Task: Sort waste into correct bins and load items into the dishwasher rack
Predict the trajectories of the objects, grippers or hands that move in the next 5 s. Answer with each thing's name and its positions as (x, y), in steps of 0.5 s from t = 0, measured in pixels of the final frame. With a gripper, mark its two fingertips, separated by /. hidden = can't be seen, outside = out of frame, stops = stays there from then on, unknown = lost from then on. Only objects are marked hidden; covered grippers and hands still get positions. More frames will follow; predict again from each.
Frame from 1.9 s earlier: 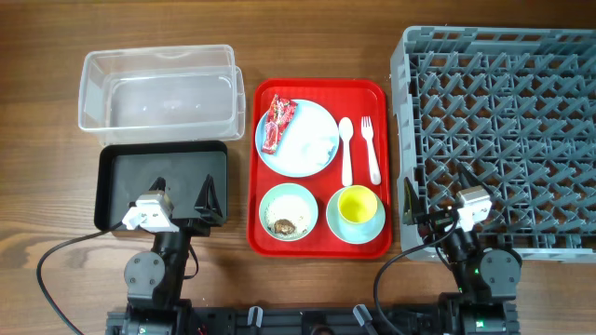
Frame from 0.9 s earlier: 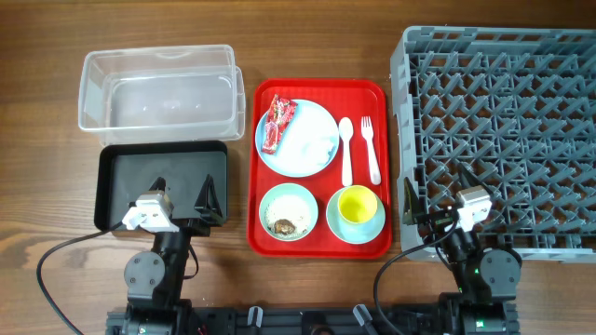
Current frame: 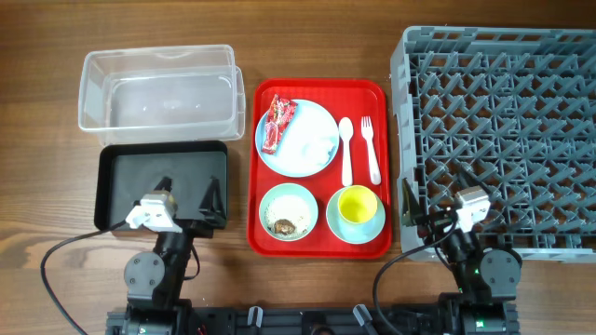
yellow cup: (358, 205) (358, 205) (358, 205) (358, 205) (358, 205) (359, 206) (359, 206) (324, 169) (310, 162) (316, 175) (338, 182)
robot's left gripper: (171, 178)/(215, 178) (212, 180)/(246, 200) (192, 165)/(237, 173) (230, 183)/(276, 183) (305, 185)/(345, 192) (328, 198)/(356, 203) (343, 208)/(344, 208) (307, 172)/(307, 172) (295, 159)/(295, 159) (314, 179)/(314, 179) (313, 177)/(317, 181)
robot's right gripper: (404, 180)/(453, 165) (393, 194)/(428, 168) (403, 175)/(440, 155) (392, 155)/(424, 153) (393, 163)/(426, 167) (393, 165)/(427, 170) (394, 165)/(427, 170) (395, 165)/(426, 168) (372, 198)/(381, 156) (335, 214)/(335, 169) (323, 204)/(326, 174)

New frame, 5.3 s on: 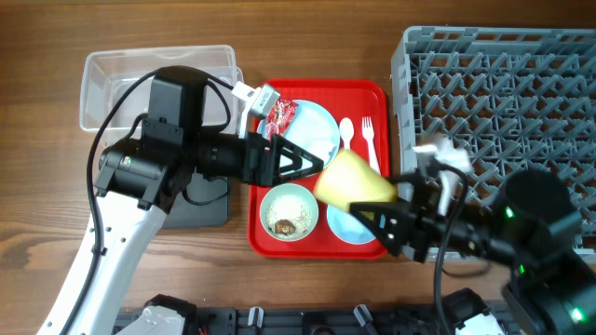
yellow cup: (354, 183) (452, 188) (448, 200) (441, 198) (437, 202) stops
green bowl: (289, 212) (289, 212) (289, 212) (289, 212) (289, 212) (289, 212) (289, 212) (289, 212) (289, 212) (289, 212) (235, 183)
white rice: (288, 215) (288, 215) (288, 215) (288, 215) (288, 215) (288, 215) hidden hidden (288, 215) (288, 215) (234, 186)
robot's left gripper: (301, 162)/(321, 166) (294, 165)/(318, 166) (292, 169)/(318, 168) (292, 171)/(317, 170) (278, 179)/(307, 179) (259, 207)/(294, 207) (297, 216)/(320, 219) (310, 222)/(327, 225) (310, 222)/(319, 223) (315, 216)/(315, 216) (265, 167)/(265, 167)
robot's right gripper: (355, 205)/(373, 185) (436, 202)/(471, 210) (440, 192)/(474, 202) (427, 189)/(472, 201) (413, 164)/(457, 168) (403, 173)/(439, 167) stops

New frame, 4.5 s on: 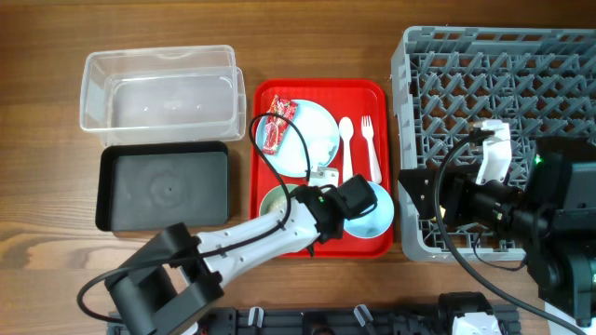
green bowl: (289, 212) (232, 181) (199, 170) (195, 170) (195, 163) (208, 173) (247, 199) (284, 216) (289, 215) stops
red wrapper: (277, 124) (277, 124) (277, 124) (277, 124) (277, 124) (277, 124) (277, 124) (277, 124) (277, 124) (277, 124) (257, 110)
brown food scrap: hidden hidden (192, 185) (181, 202) (179, 207) (179, 207) (179, 207) (179, 207) hidden hidden hidden
white rice: (288, 215) (230, 184) (188, 182) (181, 196) (188, 190) stops
robot's left gripper: (314, 216)/(314, 216) (258, 163)/(258, 163) (193, 144)/(193, 144) (185, 157)/(185, 157) (184, 154)/(184, 154) (193, 162)/(193, 162) (261, 192)/(261, 192) (298, 213)/(312, 214) (273, 138)/(309, 137) (262, 123)/(292, 124) (277, 130)/(277, 130)

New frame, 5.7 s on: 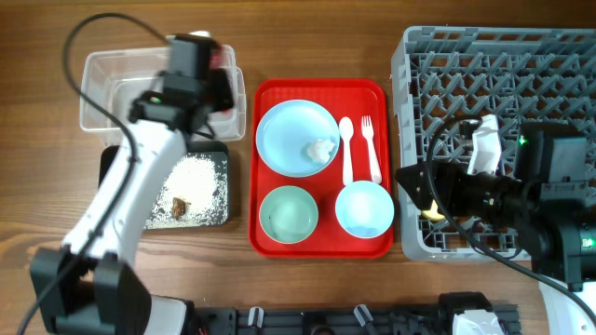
red wrapper: (217, 82) (195, 97) stops
crumpled white napkin: (320, 151) (320, 151) hidden hidden hidden hidden (172, 106) stops
robot's left gripper: (211, 87)/(211, 87) (202, 102)/(226, 96) (297, 137)/(329, 145) (318, 150)/(318, 151) (241, 80)/(241, 80) (158, 96)/(199, 82) (161, 133)/(217, 126) (140, 181)/(202, 182) stops
robot's right gripper: (397, 174)/(429, 176) (397, 175)/(429, 177) (397, 180)/(429, 182) (397, 180)/(429, 182) (397, 180)/(429, 183) (397, 183)/(429, 184) (396, 185)/(436, 181) (392, 179)/(433, 177) (388, 172)/(428, 175) (395, 166)/(438, 164) (404, 167)/(451, 163)

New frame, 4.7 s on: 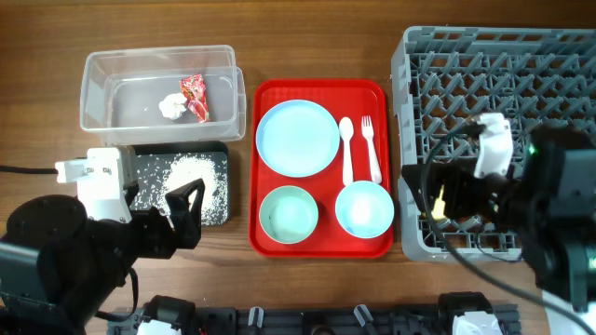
light blue bowl: (364, 209) (364, 209) (364, 209) (364, 209) (364, 209) (364, 209) (364, 209) (364, 209) (361, 209) (355, 208) (363, 182)
robot's left gripper: (139, 182)/(201, 183) (139, 182)/(201, 183) (123, 158)/(181, 157) (161, 179)/(208, 182) (170, 176)/(215, 180) stops
robot's right gripper: (404, 170)/(451, 164) (401, 163)/(447, 161) (391, 154)/(433, 158) (382, 128)/(422, 133) (380, 110)/(419, 113) (376, 105)/(412, 115) (293, 186)/(331, 177) (340, 187)/(387, 181) (359, 183)/(393, 178) (371, 202)/(378, 201) (380, 181)/(381, 181)

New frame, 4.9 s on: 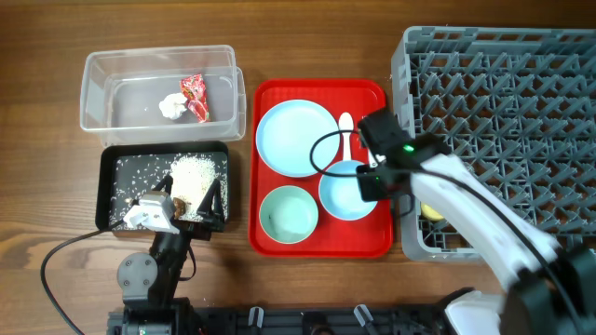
light blue bowl: (348, 190) (420, 152) (463, 105) (496, 112) (510, 111) (510, 104) (511, 98) (500, 99) (483, 107) (467, 122) (453, 133)
robot's right gripper: (375, 187)/(376, 187) (456, 157)/(457, 157) (501, 120)/(502, 120) (529, 131)/(529, 131) (522, 129)/(522, 129) (511, 122)/(511, 122) (523, 94)/(523, 94) (521, 109)/(522, 109) (484, 122)/(495, 120) (449, 122)/(477, 123) (328, 152)/(353, 144)

